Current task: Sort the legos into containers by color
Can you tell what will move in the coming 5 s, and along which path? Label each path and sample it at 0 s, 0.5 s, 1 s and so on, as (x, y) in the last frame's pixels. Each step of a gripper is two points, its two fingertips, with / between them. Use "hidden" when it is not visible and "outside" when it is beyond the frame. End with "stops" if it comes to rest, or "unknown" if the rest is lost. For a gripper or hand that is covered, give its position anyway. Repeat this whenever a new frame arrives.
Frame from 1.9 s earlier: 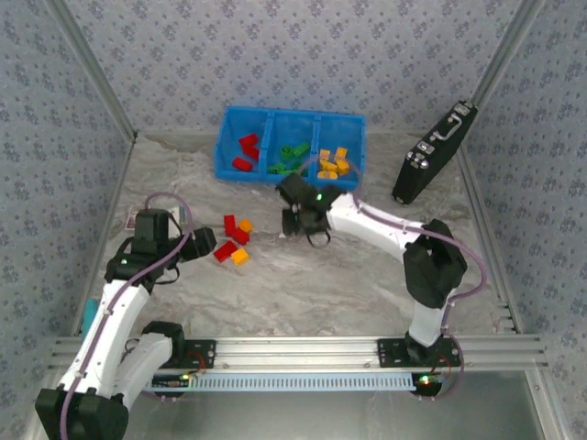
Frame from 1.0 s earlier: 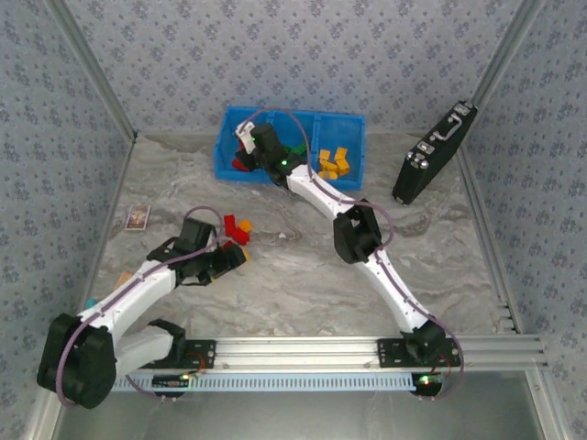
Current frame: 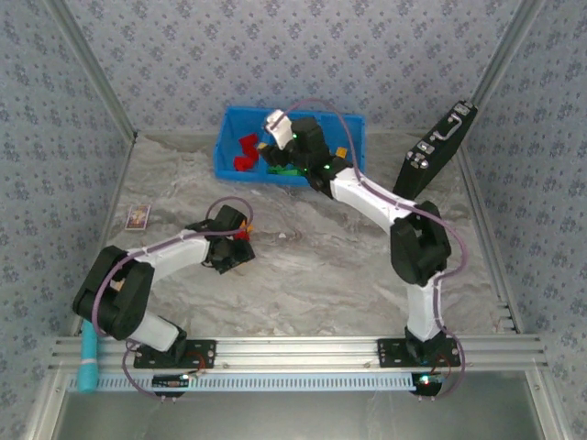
red lego brick: hidden (225, 251) hidden hidden (225, 251) (225, 251) hidden hidden hidden (228, 200) (234, 163)
robot's left gripper: (233, 265)/(248, 257) (264, 244)/(277, 241) (324, 169)/(336, 168) (332, 162)/(348, 161) (316, 148)/(336, 150) (212, 214)/(236, 214) (205, 247)/(231, 246) (211, 253)/(235, 254) (223, 256)/(234, 255) (222, 242)/(231, 241) (220, 165)/(229, 164)
robot's right gripper: (263, 144)/(281, 129) (315, 169)/(336, 158) (373, 198)/(395, 199) (378, 225)/(400, 228) (374, 230)/(394, 232) (335, 218)/(355, 216) (271, 183)/(290, 178) (261, 192)/(278, 186) (267, 195)/(285, 189) (280, 203)/(297, 198) (266, 220)/(283, 214)

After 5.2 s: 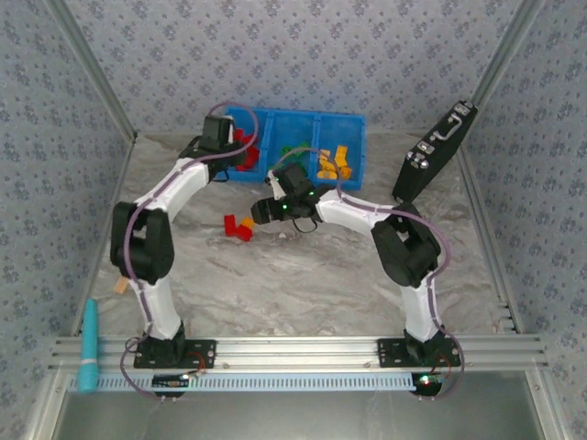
red lego brick: (238, 138) (249, 143) (250, 154) stops
small yellow lego brick: (247, 224) hidden (247, 224) (249, 224) hidden hidden hidden hidden hidden (257, 272) (227, 345)
robot's left gripper: (231, 153)/(239, 152) (238, 147)/(252, 145) (235, 144)/(252, 141) (210, 147)/(231, 145) (178, 172)/(201, 168) (172, 178)/(196, 174) (174, 183)/(197, 178) (207, 192)/(229, 195) (238, 213)/(257, 239) (249, 194)/(267, 228) (174, 184)/(210, 197)
robot's right gripper: (256, 216)/(276, 211) (243, 223)/(264, 225) (244, 219)/(265, 223) (244, 221)/(265, 223) (251, 222)/(266, 222) (268, 224)/(286, 223) (271, 221)/(291, 219) (286, 196)/(303, 198) (285, 175)/(294, 177) (282, 190)/(291, 189) (259, 289)/(273, 275)

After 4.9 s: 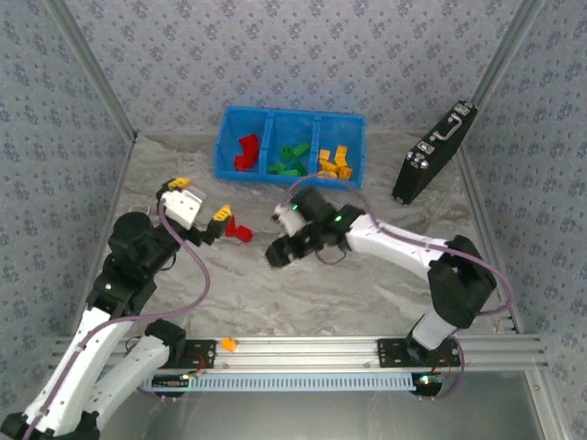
small yellow lego brick: (227, 344) (227, 348) hidden hidden hidden hidden hidden hidden hidden hidden (327, 160)
robot's left gripper: (195, 183)/(228, 205) (156, 186)/(192, 189) (149, 187)/(187, 190) (146, 189)/(185, 193) (142, 191)/(183, 194) (142, 191)/(183, 194) (159, 192)/(195, 194) (205, 212)/(233, 206) (231, 230)/(254, 216) (235, 241)/(256, 224) (235, 244)/(252, 230)
robot's right gripper: (269, 259)/(284, 251) (250, 328)/(257, 304) (238, 346)/(235, 318) (218, 359)/(215, 331) (229, 351)/(227, 331) (229, 336)/(229, 329) (287, 221)/(291, 215) (326, 146)/(331, 143) (323, 146)/(336, 138) (320, 139)/(336, 129) (333, 129)/(351, 119)

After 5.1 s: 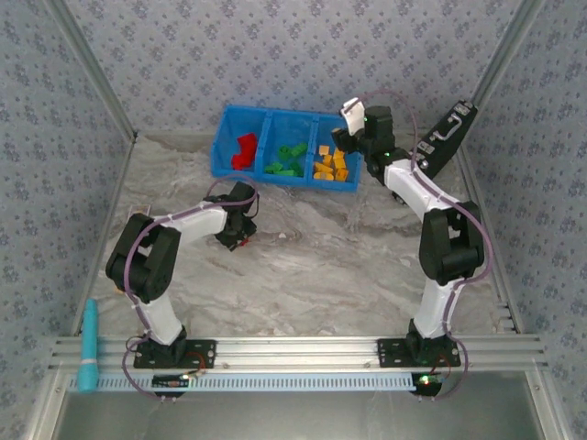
red lego brick: (241, 236) hidden hidden (247, 162) (249, 164) (249, 164) (249, 164) (249, 164) (249, 164) hidden (249, 164)
robot's left gripper: (236, 243)/(246, 234) (237, 217)/(245, 212) (236, 139)/(244, 135) (237, 143)/(253, 136) (202, 166)/(221, 163) (210, 215)/(230, 215) (216, 230)/(235, 229) (226, 230)/(236, 229) (228, 229)/(237, 229) (235, 133)/(244, 132) (238, 136)/(246, 135)
robot's right gripper: (338, 130)/(356, 120) (340, 136)/(359, 127) (343, 160)/(363, 152) (339, 176)/(359, 167) (341, 182)/(361, 173) (345, 183)/(367, 175) (349, 185)/(372, 177) (349, 184)/(373, 177) (353, 199)/(377, 193) (361, 199)/(385, 194) (372, 197)/(407, 196)

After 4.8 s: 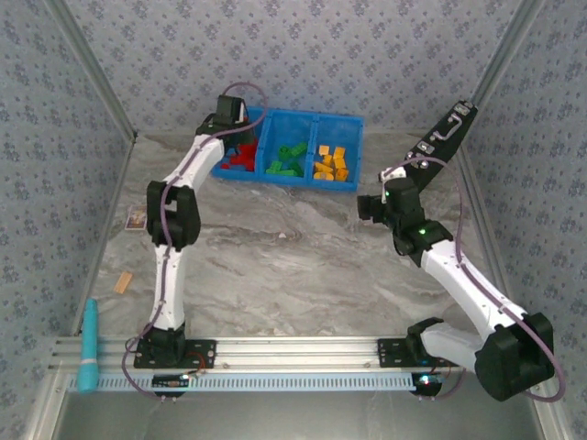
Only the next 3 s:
robot's left gripper: (239, 134)/(247, 133) (235, 133)/(251, 130) (203, 138)/(236, 136) (146, 235)/(179, 228) (166, 214)/(197, 211) stops
robot's right gripper: (367, 197)/(399, 195) (378, 193)/(413, 194) (392, 186)/(428, 190) (390, 215)/(424, 219) (387, 214)/(421, 217) (386, 211)/(418, 209) (388, 212)/(419, 212)

